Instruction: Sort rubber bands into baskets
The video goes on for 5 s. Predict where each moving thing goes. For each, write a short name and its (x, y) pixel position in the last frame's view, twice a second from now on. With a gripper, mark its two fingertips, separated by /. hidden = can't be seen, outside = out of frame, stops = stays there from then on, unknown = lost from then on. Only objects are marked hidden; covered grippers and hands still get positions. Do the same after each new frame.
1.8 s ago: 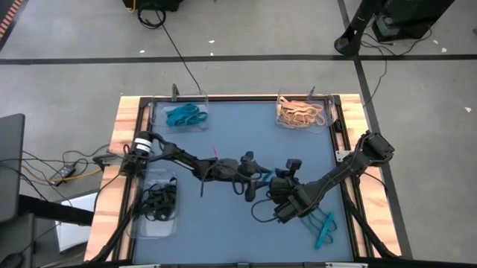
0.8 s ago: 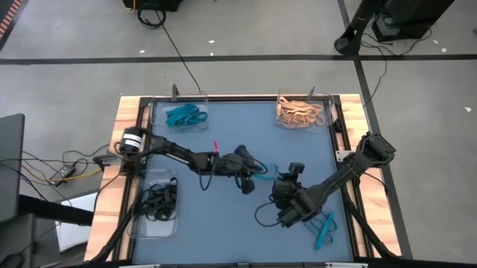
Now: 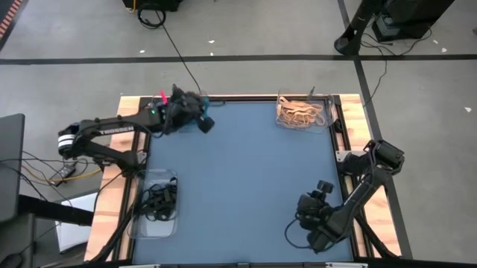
teal rubber band: (203, 107) (183, 115) (183, 116) hidden (183, 116) stops
teal rubber band: hidden (319, 216) (318, 216) (317, 215) (311, 212) (293, 197) (276, 181) (262, 170) (257, 169) (250, 167) (236, 146)
robot's left gripper: (205, 104)/(206, 104) (187, 99)/(187, 100) (177, 101)/(185, 106) (215, 118)/(219, 127) (232, 139)/(234, 149) (255, 159)/(256, 169) (260, 161)/(260, 171) (260, 161)/(260, 172) (258, 157)/(259, 164) (253, 156)/(253, 156) (234, 134)/(234, 134)
robot's right gripper: (306, 198)/(308, 193) (320, 208)/(323, 203) (325, 212)/(330, 204) (328, 218)/(332, 210) (322, 211)/(322, 210) (299, 191)/(299, 191) (282, 175)/(283, 175) (264, 165)/(264, 164) (262, 161)/(262, 160) (260, 169)/(262, 164) (270, 188)/(275, 178)

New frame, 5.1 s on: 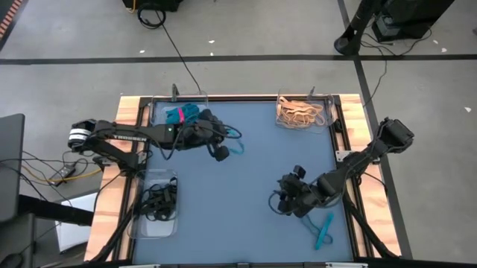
teal rubber band: (233, 141) (218, 118) (201, 108) (192, 112) (189, 114) stops
teal rubber band: (324, 231) (324, 231) (324, 231) (324, 231) (324, 231) (323, 231) (320, 232) (302, 221) (276, 202) (262, 190) (258, 186)
robot's left gripper: (231, 131)/(231, 131) (214, 109)/(214, 109) (195, 97)/(195, 97) (177, 103)/(177, 103) (174, 99)/(182, 104) (186, 102)/(194, 108) (209, 136)/(212, 145) (218, 148)/(220, 158) (233, 165)/(232, 176) (245, 172)/(243, 184) (252, 174)/(251, 184)
robot's right gripper: (274, 191)/(278, 181) (287, 206)/(290, 197) (295, 210)/(298, 202) (296, 211)/(299, 203) (298, 214)/(302, 206) (312, 223)/(314, 214) (308, 229)/(310, 222) (298, 218)/(298, 218) (268, 198)/(268, 197) (256, 184)/(256, 184) (252, 182)/(252, 181)

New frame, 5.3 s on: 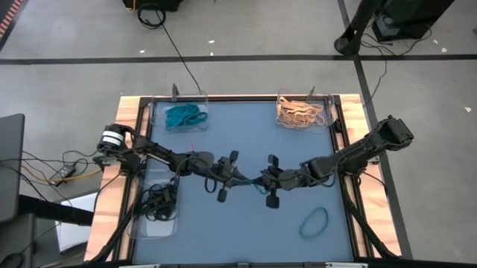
teal rubber band: (258, 186) (251, 177) (231, 152) (207, 121) (196, 115) (188, 114) stops
teal rubber band: (314, 223) (314, 223) hidden hidden hidden (314, 223) (313, 224) (304, 217) (291, 205) (270, 191) (257, 181)
robot's left gripper: (251, 183)/(250, 185) (248, 172)/(248, 173) (227, 139)/(228, 140) (200, 110)/(201, 111) (177, 101)/(177, 101) (168, 104)/(174, 108) (172, 107)/(181, 113) (184, 118)/(191, 123) (197, 131)/(202, 138) (222, 149)/(224, 158) (240, 164)/(241, 173)
robot's right gripper: (252, 182)/(252, 181) (258, 185)/(259, 178) (275, 195)/(277, 187) (299, 211)/(300, 203) (318, 221)/(320, 213) (314, 218)/(315, 209) (315, 220)/(316, 211) (313, 211)/(313, 210) (289, 194)/(290, 194) (267, 182)/(267, 182) (255, 172)/(255, 172)

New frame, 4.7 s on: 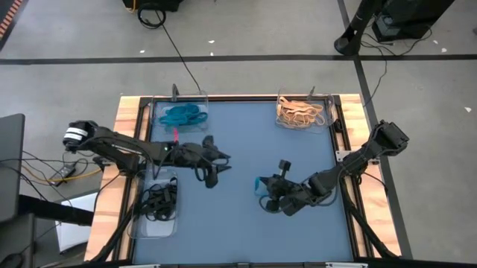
teal rubber band: (262, 187) (254, 176) (250, 170) (248, 169) (229, 150) (207, 123) (190, 113) (184, 115) stops
robot's left gripper: (230, 157)/(231, 167) (244, 165)/(245, 175) (247, 165)/(248, 172) (246, 163)/(246, 163) (237, 151)/(237, 151) (209, 116)/(209, 116) (187, 104)/(187, 104) (175, 105)/(179, 107) (185, 110)/(191, 116) (194, 136)/(196, 144) (184, 139)/(184, 140)
robot's right gripper: (260, 178)/(260, 178) (252, 167)/(252, 167) (248, 160)/(248, 159) (248, 160)/(248, 160) (252, 173)/(255, 165) (263, 187)/(266, 178) (263, 188)/(265, 179) (263, 189)/(265, 180) (264, 182)/(267, 175) (279, 174)/(279, 174) (290, 159)/(290, 159)

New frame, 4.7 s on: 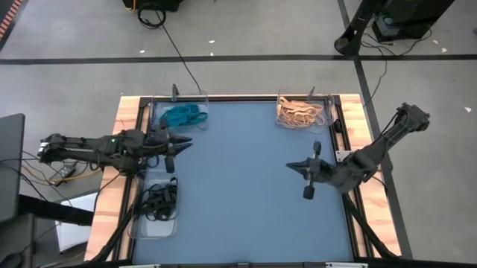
robot's left gripper: (193, 140)/(193, 144) (185, 140)/(185, 140) (184, 145)/(184, 145) (178, 147)/(178, 147) (183, 153)/(183, 153) (183, 155)/(183, 155) (186, 157)/(186, 157) stops
robot's right gripper: (286, 166)/(286, 166) (291, 154)/(291, 153) (290, 145)/(290, 145) (298, 151)/(298, 151) (296, 155)/(296, 155) (295, 157)/(295, 156) (296, 158)/(296, 158) (295, 157)/(295, 156) (304, 127)/(304, 126) (304, 127)/(304, 126) (296, 142)/(296, 141)

